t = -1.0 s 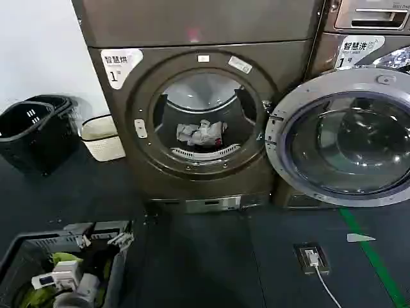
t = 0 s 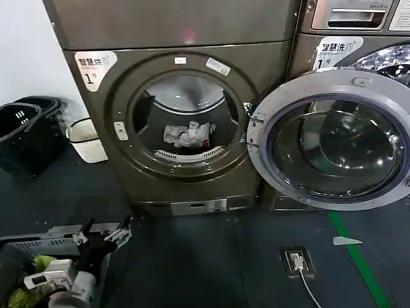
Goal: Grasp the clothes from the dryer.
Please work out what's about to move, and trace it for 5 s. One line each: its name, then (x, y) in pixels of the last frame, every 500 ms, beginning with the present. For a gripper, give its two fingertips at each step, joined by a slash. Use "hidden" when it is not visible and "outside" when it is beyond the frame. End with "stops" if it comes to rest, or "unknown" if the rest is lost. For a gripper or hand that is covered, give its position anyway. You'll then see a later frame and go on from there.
grey crumpled garment: (189, 135) (181, 138) (172, 140) (168, 141) (169, 144) (167, 150) (166, 156) (164, 162) (162, 169) (159, 178) (156, 188)
black two-finger gripper: (93, 218)/(129, 215) (94, 217)/(130, 214) (94, 217)/(130, 214) (95, 216)/(131, 213) (95, 214)/(131, 211) (96, 212)/(132, 209) (98, 212)/(134, 210) stops

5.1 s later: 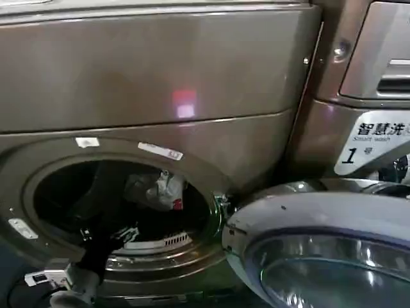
grey crumpled garment: (155, 191) (154, 193) (154, 193) (154, 193) (154, 193) (154, 193) (155, 194) (158, 192) (162, 187) (162, 183) (156, 179)
black two-finger gripper: (101, 213)/(136, 211) (111, 198)/(142, 195) (127, 173)/(154, 171) (139, 161)/(164, 161) (143, 164)/(167, 165) (143, 175)/(167, 175) (147, 186)/(163, 187) (151, 188)/(160, 189) (153, 185)/(160, 185) (152, 181)/(157, 181) (145, 175)/(150, 175)

